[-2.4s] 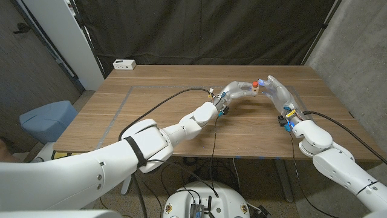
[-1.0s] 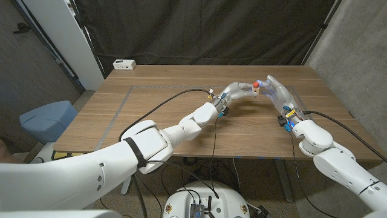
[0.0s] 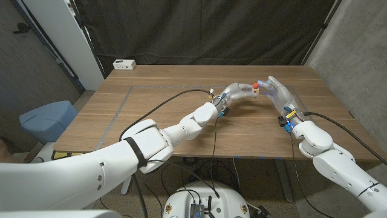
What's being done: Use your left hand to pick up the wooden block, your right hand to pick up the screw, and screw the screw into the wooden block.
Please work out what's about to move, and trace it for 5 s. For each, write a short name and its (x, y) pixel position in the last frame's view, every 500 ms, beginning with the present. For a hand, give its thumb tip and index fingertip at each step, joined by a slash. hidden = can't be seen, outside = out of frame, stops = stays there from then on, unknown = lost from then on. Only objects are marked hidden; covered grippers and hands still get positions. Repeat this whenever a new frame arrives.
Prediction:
right hand: (270, 77)/(258, 82) (271, 78)/(259, 83) (272, 78)/(260, 84) (273, 79)/(261, 85) (273, 79)/(260, 87) (272, 80)/(259, 88) (273, 80)/(259, 89) (276, 80)/(262, 88) stops

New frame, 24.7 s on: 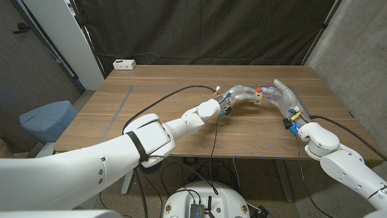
robot's right hand: (266, 84) (264, 85) (263, 85) (266, 84) (272, 83) (274, 83) (273, 82) stops

